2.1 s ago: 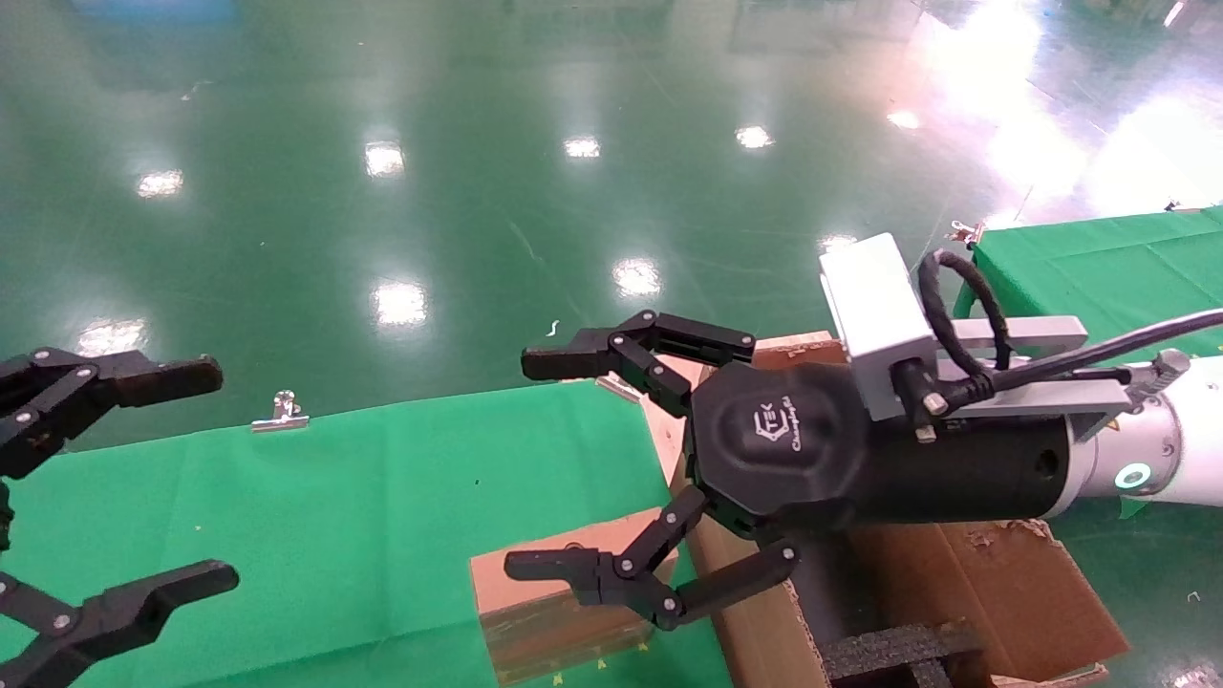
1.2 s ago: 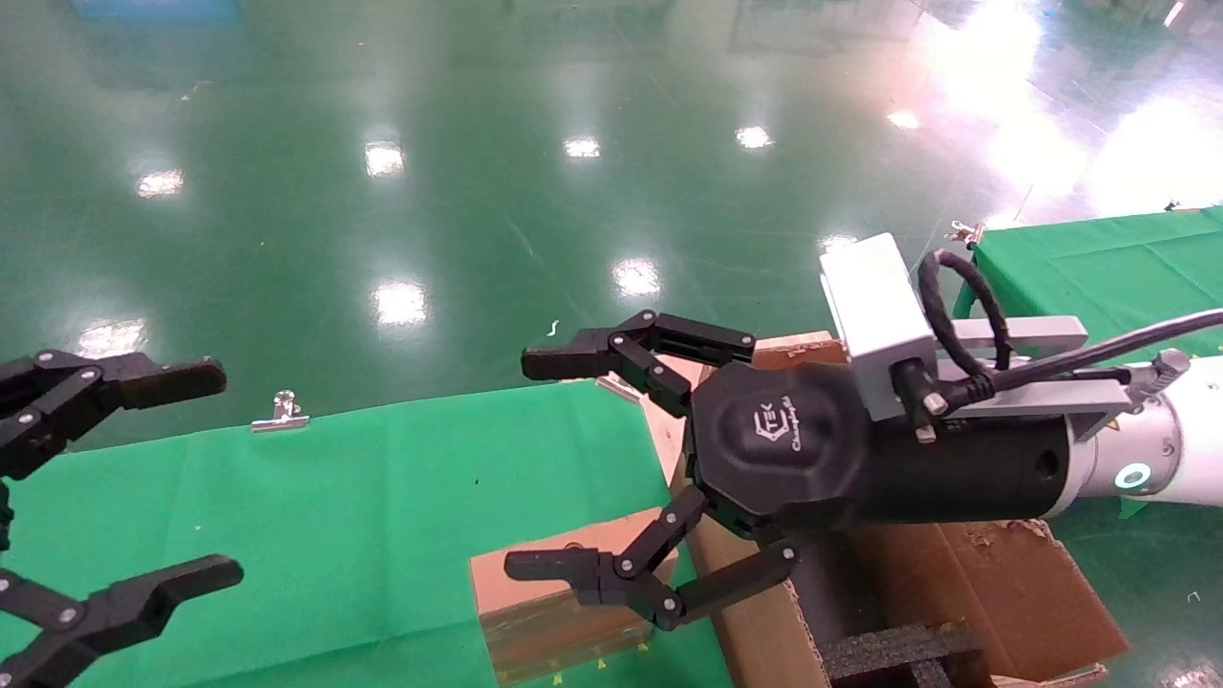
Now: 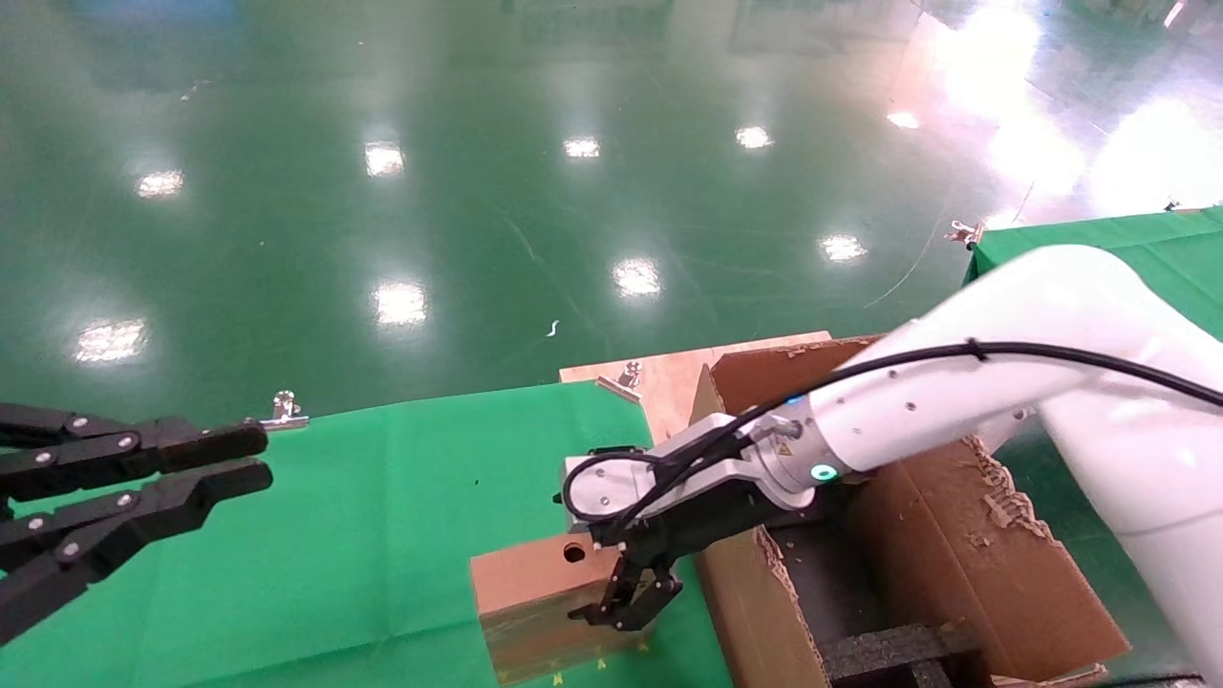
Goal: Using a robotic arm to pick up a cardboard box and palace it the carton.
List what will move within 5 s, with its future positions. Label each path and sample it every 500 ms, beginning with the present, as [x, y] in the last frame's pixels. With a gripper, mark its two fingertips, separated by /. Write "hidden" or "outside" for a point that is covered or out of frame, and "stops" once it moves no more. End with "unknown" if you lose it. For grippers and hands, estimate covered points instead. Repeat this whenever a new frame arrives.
small cardboard box: [571, 598] [571, 598] [570, 595] [570, 591] [560, 554] [593, 361] [768, 309] [959, 413] [942, 438] [921, 445] [983, 475]
robot's left gripper: [112, 522]/[108, 469] [114, 500]/[113, 488] [113, 510]/[111, 478] [103, 549]/[96, 449] [75, 596]/[67, 423] [60, 614]/[54, 415] stops
robot's right gripper: [570, 611]/[559, 517] [588, 612]/[569, 523] [587, 610]/[569, 528] [578, 599]/[566, 544] [567, 546]/[562, 520] [586, 366]/[583, 342] [738, 295]/[739, 271] [962, 372]/[966, 351] [953, 427]/[959, 407] [959, 427]/[966, 408] [999, 437]/[1013, 426]

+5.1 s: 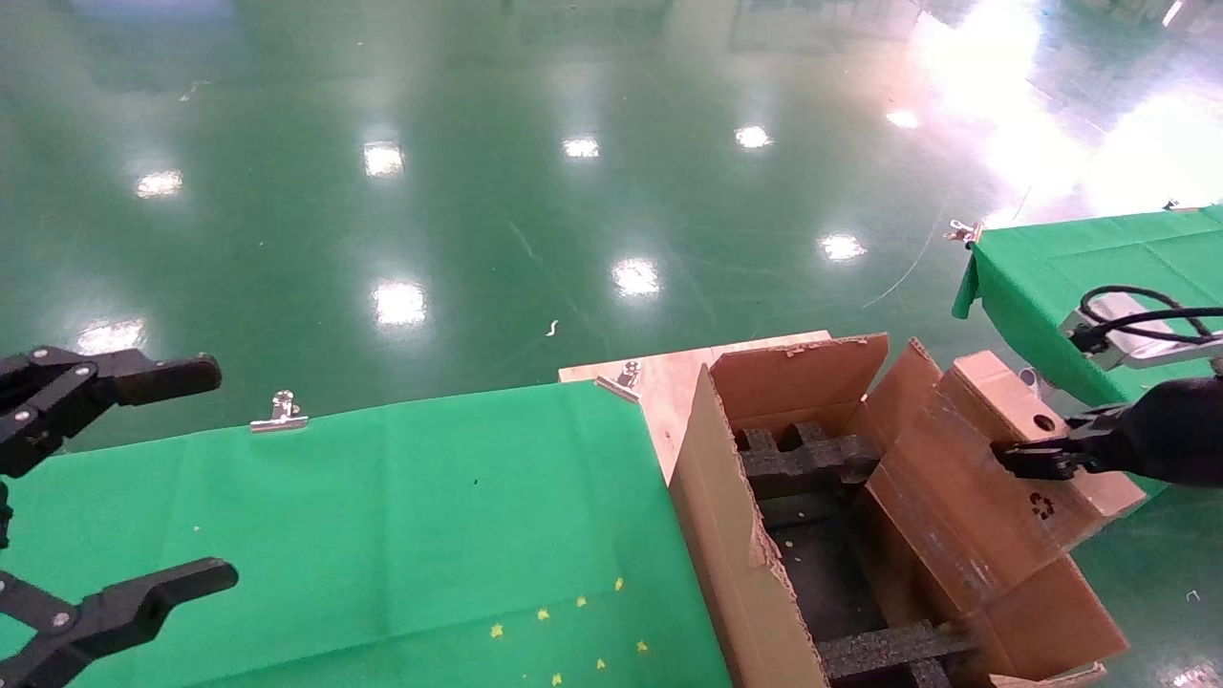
small cardboard box: [999, 482] [984, 494] [974, 498] [970, 497] [961, 468] [949, 472] [939, 497] [930, 524] [923, 546] stops
robot's right gripper: [1001, 444]/[1016, 435] [977, 469]/[994, 464] [977, 461]/[994, 456] [972, 469]/[989, 466] [970, 426]/[983, 424] [957, 430]/[969, 428] [940, 455]/[951, 452] [921, 499]/[932, 496] [916, 539]/[926, 536] [913, 546]/[923, 543] [906, 533]/[926, 528]

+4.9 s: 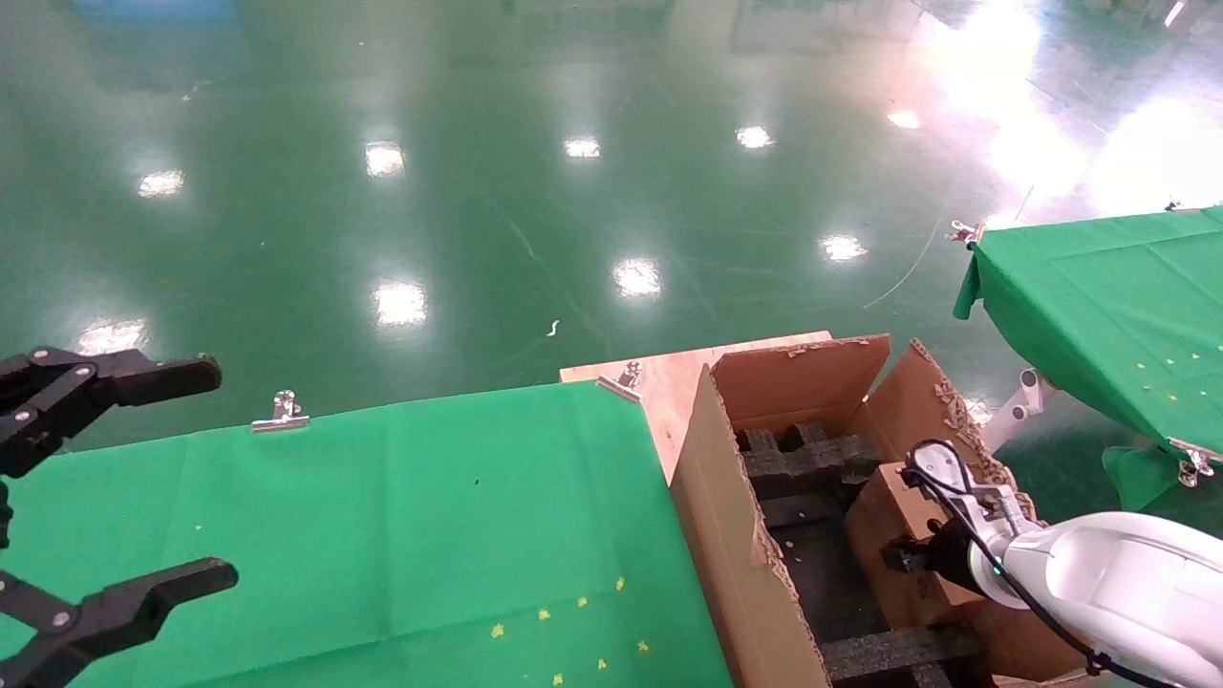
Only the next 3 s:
small cardboard box: [923, 547] [902, 552] [889, 558] stops
robot's right gripper: [909, 536]/[924, 532] [899, 523]/[936, 512] [856, 418]/[914, 400] [777, 265]/[842, 241] [742, 217]/[808, 193] [708, 282]/[768, 254] [638, 368]/[689, 325]

